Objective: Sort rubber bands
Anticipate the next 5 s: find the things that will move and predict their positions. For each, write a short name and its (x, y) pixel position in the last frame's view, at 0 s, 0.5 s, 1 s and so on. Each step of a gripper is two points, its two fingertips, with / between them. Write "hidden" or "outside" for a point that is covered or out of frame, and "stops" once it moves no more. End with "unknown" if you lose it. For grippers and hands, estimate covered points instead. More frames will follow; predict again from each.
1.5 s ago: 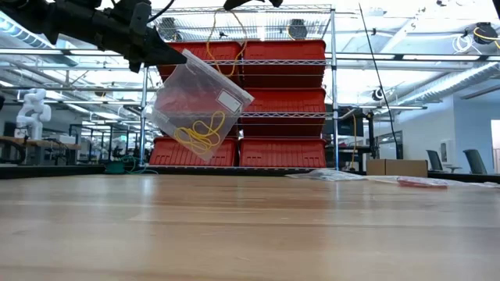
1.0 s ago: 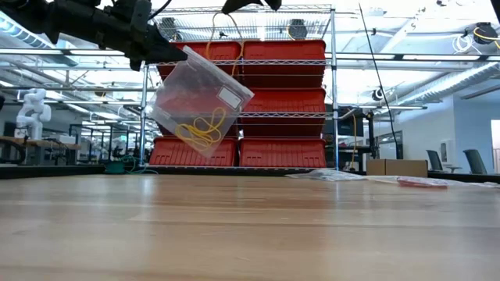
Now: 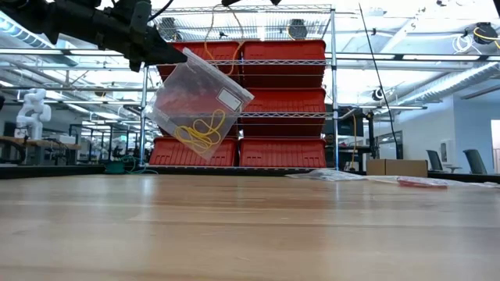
yellow rubber band: (223, 40) (224, 47) (226, 54) (227, 62) (226, 68) (222, 75) (216, 83) (213, 90) (217, 96) (220, 100) (221, 101)
robot's right gripper: (224, 1)/(224, 1) (224, 3)/(224, 3) (219, 26)/(219, 26) (230, 33)/(230, 33) (232, 34)/(232, 34) (211, 44)/(211, 44) (212, 57)/(212, 57) (206, 59)/(206, 59) (201, 71)/(201, 71) (200, 54)/(205, 57) (218, 25)/(223, 30)

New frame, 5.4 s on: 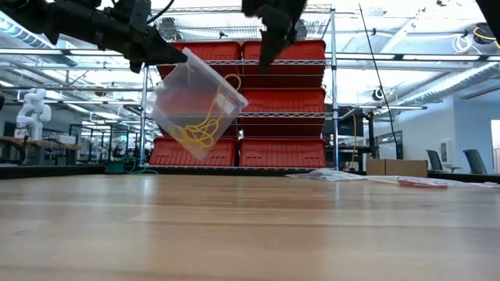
clear zip bag with white label: (196, 105) (201, 103) (207, 101) (213, 99) (213, 104) (207, 121) (207, 144) (209, 171) (209, 183) (207, 182) (205, 182)
yellow rubber band: (221, 101) (224, 100) (226, 98) (229, 95) (226, 106) (220, 145) (218, 174) (214, 181) stops
bundle of yellow rubber bands: (198, 133) (204, 132) (211, 131) (219, 128) (217, 132) (210, 152) (209, 175) (205, 181) stops
robot's left gripper: (187, 60)/(187, 60) (187, 64)/(187, 64) (196, 63)/(196, 63) (199, 51)/(199, 51) (198, 56)/(198, 56) (195, 71)/(195, 71) (197, 112)/(196, 111) (216, 99)/(214, 90) (203, 132)/(204, 130) (190, 149)/(190, 149) (201, 138)/(201, 138)
robot's right gripper: (261, 68)/(262, 68) (233, 78)/(233, 78) (219, 71)/(219, 71) (219, 62)/(219, 62) (239, 62)/(239, 62) (272, 78)/(272, 78) (284, 86)/(284, 86) (285, 93)/(286, 95) (287, 152)/(288, 153) (283, 185)/(283, 185) (274, 156)/(274, 156)

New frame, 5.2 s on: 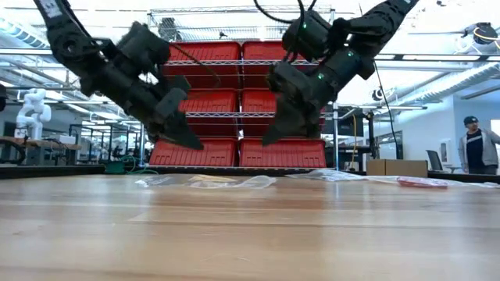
clear zip bag with white label: (205, 182) (202, 184) (199, 185) (198, 186) (198, 186) (198, 186) (202, 186) (229, 187) (238, 187) stops
robot's left gripper: (201, 149)/(201, 149) (190, 180)/(190, 180) (194, 168)/(194, 168) (208, 152)/(208, 151) (207, 153)/(207, 153) (206, 153)/(206, 153) (204, 156)/(204, 156) (210, 149)/(210, 149) (210, 149)/(210, 149) (204, 156)/(204, 156) (206, 154)/(207, 153)
robot's right gripper: (262, 144)/(262, 144) (273, 176)/(273, 176) (278, 139)/(278, 139) (275, 137)/(275, 137) (289, 185)/(289, 185) (294, 191)/(294, 191) (267, 153)/(267, 153) (278, 182)/(278, 182) (273, 135)/(273, 135) (301, 177)/(301, 177) (316, 192)/(316, 192)

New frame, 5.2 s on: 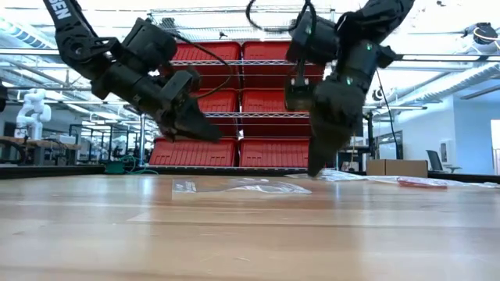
clear zip bag with white label: (238, 187) (238, 187) (237, 186) (234, 186) (226, 183) (218, 181) (224, 170) (235, 162) stops
yellow rubber band: (221, 184) (221, 184) (219, 184) (215, 183) (209, 181) (203, 180) (209, 165) (214, 154) stops
bundle of yellow rubber bands: (212, 184) (212, 184) (210, 184) (206, 183) (200, 181) (195, 180) (201, 167) (206, 157) stops
robot's left gripper: (218, 141)/(220, 137) (228, 154)/(232, 148) (240, 181)/(244, 176) (248, 189)/(251, 182) (247, 188)/(247, 188) (236, 166)/(236, 166) (243, 130)/(243, 130) (245, 124)/(245, 124) (246, 121)/(246, 121) stops
robot's right gripper: (311, 177)/(311, 177) (293, 160)/(293, 160) (279, 176)/(279, 176) (272, 176)/(272, 176) (267, 172)/(267, 172) (265, 138)/(265, 138) (267, 126)/(267, 127) (256, 110)/(260, 119) (260, 118)/(264, 130) (260, 118)/(262, 123) (260, 120)/(260, 120)

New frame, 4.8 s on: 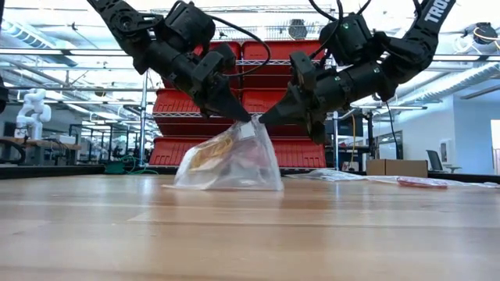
clear zip bag with white label: (232, 159) (232, 159) (232, 159) (231, 159) (230, 157) (232, 151) (234, 145) (242, 148) (237, 152) (238, 150) (242, 142)
yellow rubber band: (216, 152) (214, 155) (214, 157) (213, 157) (215, 154) (222, 150) (229, 146) (227, 156) (229, 164) (229, 163) (236, 157)
bundle of yellow rubber bands: (209, 155) (207, 158) (206, 161) (206, 161) (208, 159) (216, 155) (224, 150) (220, 146) (216, 152) (217, 151) (221, 141)
robot's left gripper: (248, 119)/(248, 119) (248, 117)/(248, 114) (247, 119)/(248, 113) (245, 124)/(246, 118) (251, 117)/(251, 116) (256, 112)/(256, 112) (259, 105)/(259, 105) (255, 107)/(255, 107) (250, 115)/(250, 115) (251, 113)/(251, 113) (256, 99)/(256, 99)
robot's right gripper: (260, 120)/(260, 120) (260, 119)/(260, 120) (259, 118)/(260, 118) (258, 115)/(259, 115) (258, 113)/(258, 114) (259, 117)/(259, 117) (261, 119)/(261, 120) (268, 131)/(268, 131) (294, 142)/(294, 142) (306, 141)/(306, 142) (291, 117)/(290, 126)

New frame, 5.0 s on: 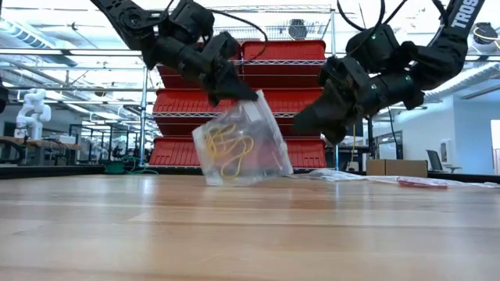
clear zip bag with white label: (242, 141) (241, 127) (239, 127) (240, 127) (241, 127) (241, 128) (241, 129) (241, 128) (233, 134) (233, 148) (240, 165)
yellow rubber band: (236, 157) (241, 142) (240, 145) (241, 145) (241, 144) (240, 145) (238, 148) (238, 148) (235, 153) (235, 162) (237, 172)
bundle of yellow rubber bands: (221, 140) (220, 121) (219, 124) (220, 124) (221, 125) (221, 126) (220, 128) (220, 129) (215, 139) (216, 153) (221, 167)
robot's left gripper: (256, 97)/(256, 97) (255, 71)/(255, 71) (254, 74)/(254, 74) (254, 75)/(254, 74) (254, 73)/(254, 73) (254, 73)/(254, 73) (252, 74)/(252, 74) (248, 73)/(248, 73) (243, 86)/(243, 86) (232, 99)/(234, 98) (224, 109)/(226, 108)
robot's right gripper: (292, 119)/(291, 128) (292, 125)/(291, 132) (285, 120)/(284, 125) (292, 118)/(290, 124) (282, 116)/(279, 121) (280, 129)/(279, 130) (283, 134)/(283, 134) (291, 146)/(291, 146) (295, 146)/(295, 152) (297, 120)/(297, 129) (307, 114)/(307, 117)

